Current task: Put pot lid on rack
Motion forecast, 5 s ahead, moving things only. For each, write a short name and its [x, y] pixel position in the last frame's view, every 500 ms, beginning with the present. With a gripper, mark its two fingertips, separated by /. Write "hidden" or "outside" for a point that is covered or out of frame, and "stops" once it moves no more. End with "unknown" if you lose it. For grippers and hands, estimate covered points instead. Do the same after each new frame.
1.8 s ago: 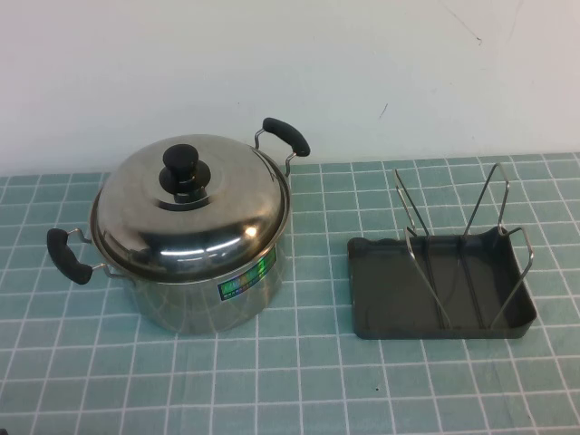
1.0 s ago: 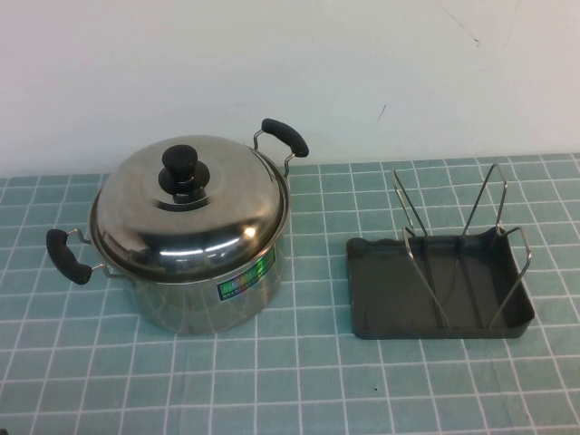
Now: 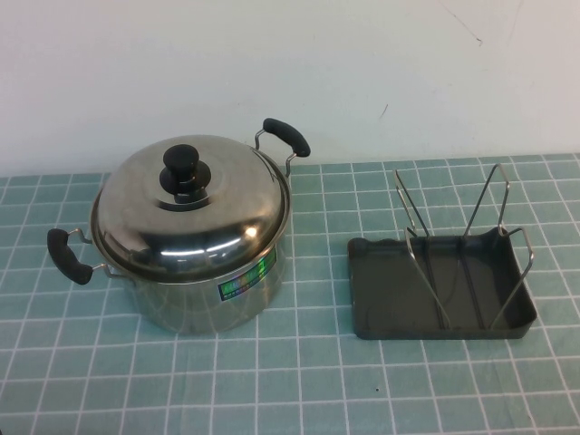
steel pot lid with black knob: [189, 206] [189, 206] [189, 206] [189, 206] [189, 206] [189, 206] [189, 206] [189, 206] [192, 201] [229, 122] [312, 92]
robot's left gripper: outside outside outside outside outside outside [33, 104]/[84, 124] [153, 109]/[212, 137] [166, 144]/[200, 156] [156, 68]/[188, 80] outside/[336, 4]

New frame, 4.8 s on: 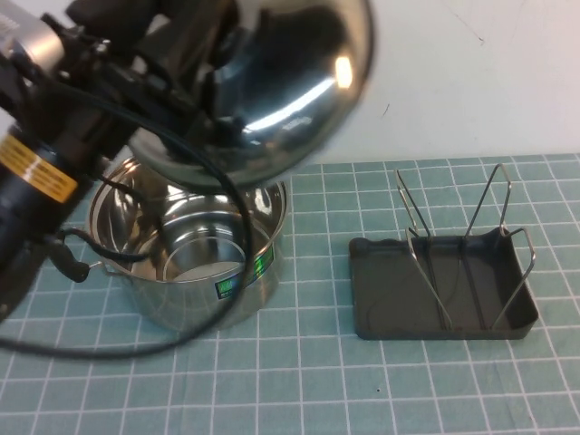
steel pot lid with black knob: [249, 80] [383, 106] [477, 121] [509, 119] [541, 117] [532, 131] [463, 167] [447, 199] [451, 205] [456, 210] [457, 211]
robot's left gripper: outside outside/[424, 13] outside outside/[535, 36] [444, 22]/[540, 89] [272, 47]/[289, 54] [295, 149]/[296, 149] [297, 185]/[297, 185] [288, 205]/[288, 206] [148, 161]/[148, 161] outside
robot's right gripper: outside outside outside outside outside [552, 140]/[557, 137] [454, 211]/[460, 207] [443, 237]/[449, 231] [465, 197]/[500, 175] outside outside

